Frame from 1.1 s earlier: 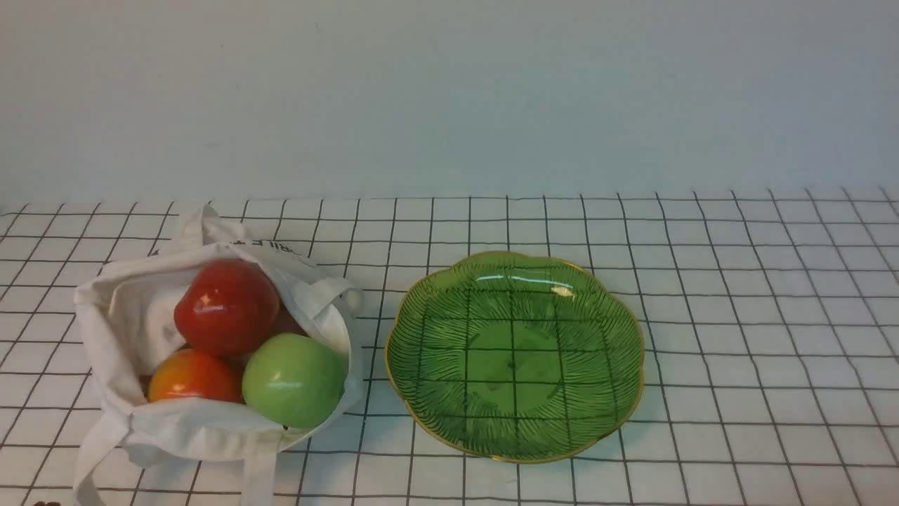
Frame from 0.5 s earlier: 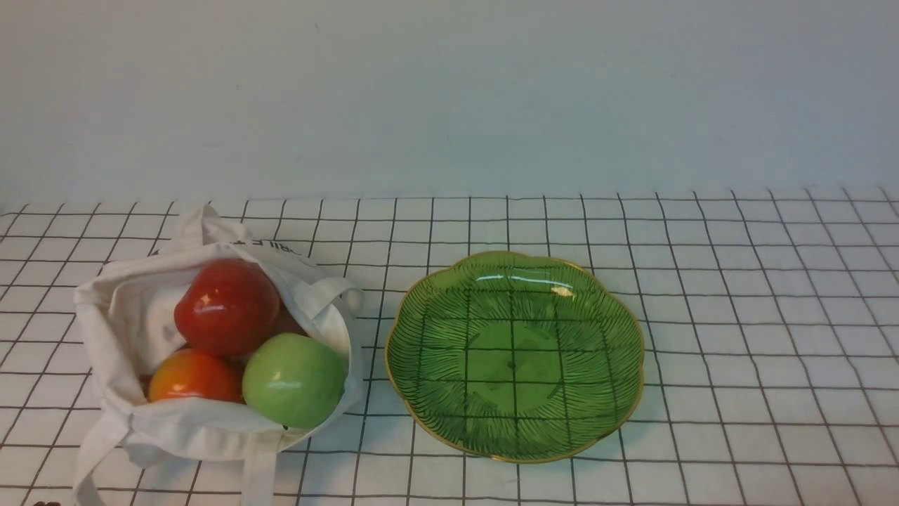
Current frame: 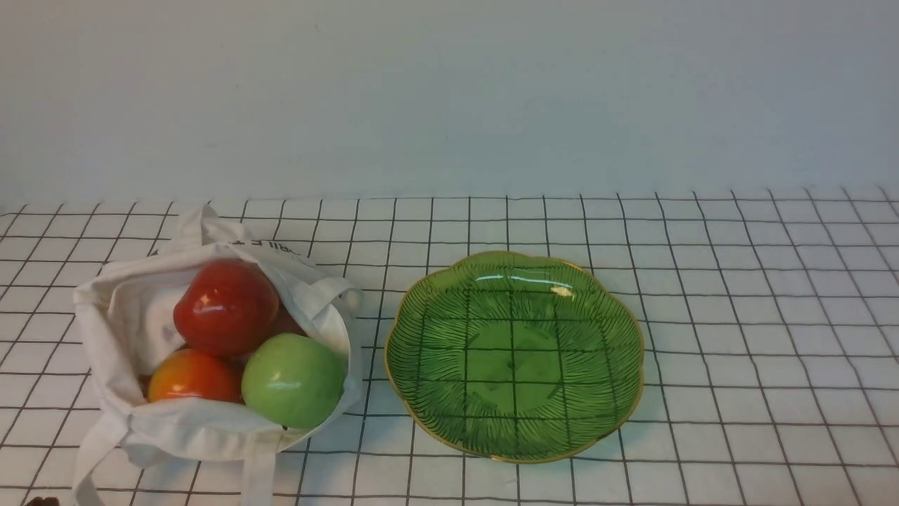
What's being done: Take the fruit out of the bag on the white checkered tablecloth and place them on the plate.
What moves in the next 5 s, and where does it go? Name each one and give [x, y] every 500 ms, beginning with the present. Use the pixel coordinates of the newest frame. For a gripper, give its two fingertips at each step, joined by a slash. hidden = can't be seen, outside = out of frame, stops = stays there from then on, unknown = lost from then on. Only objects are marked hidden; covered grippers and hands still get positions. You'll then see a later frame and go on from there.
red apple: [226, 306] [226, 306] [226, 306] [226, 306] [229, 309] [285, 309] [408, 309] [480, 323] [477, 357] [473, 391] [485, 379]
robot's left gripper: outside outside [26, 302]/[26, 302] [167, 280]/[188, 285] [205, 280]/[278, 304] [190, 288]/[250, 306] [251, 255]/[315, 265] [476, 313]/[529, 336] [464, 307]/[530, 330] [286, 80]/[286, 80] outside

